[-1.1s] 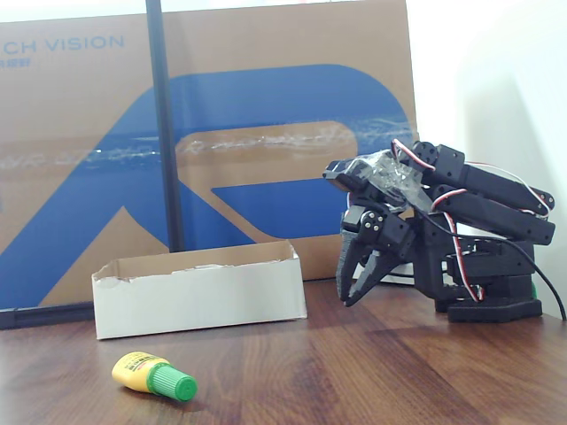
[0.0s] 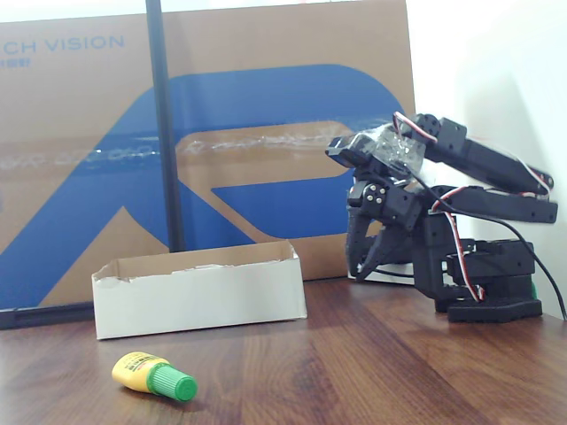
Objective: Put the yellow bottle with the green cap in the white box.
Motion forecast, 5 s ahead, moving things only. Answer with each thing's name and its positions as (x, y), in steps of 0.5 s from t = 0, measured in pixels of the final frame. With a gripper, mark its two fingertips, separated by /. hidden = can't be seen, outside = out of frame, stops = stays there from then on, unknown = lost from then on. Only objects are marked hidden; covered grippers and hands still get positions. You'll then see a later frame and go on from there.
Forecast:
black robot gripper: (353, 275)/(358, 282) (330, 266)/(335, 271) (307, 256)/(312, 261) (280, 251)/(285, 256) (239, 268)/(244, 274) (212, 289)/(217, 295) (185, 310)/(190, 317) (156, 327)/(168, 336) (119, 329)/(169, 344) (118, 349)/(175, 362) (127, 363)/(182, 374)

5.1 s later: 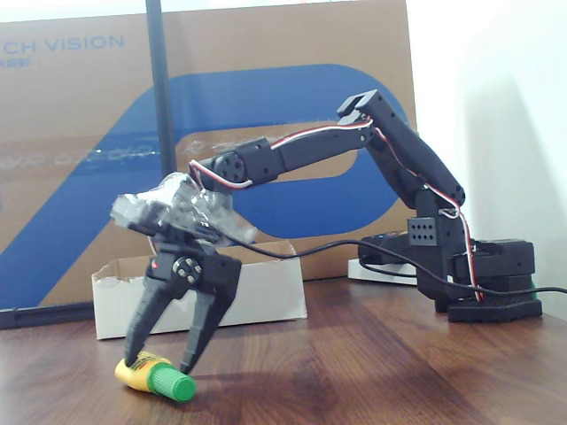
yellow bottle with green cap: (154, 376) (173, 368) (192, 359) (192, 312) (186, 255) (190, 222) (193, 188) hidden hidden hidden hidden
black robot gripper: (128, 365)/(183, 376) (144, 368)/(187, 375) (159, 371)/(190, 374) (161, 328)/(190, 329) (161, 269)/(190, 272) (173, 230)/(194, 239) (185, 191)/(199, 206) (188, 181)/(199, 196) (189, 179)/(198, 191) (212, 196)/(219, 207) (250, 227)/(255, 236)

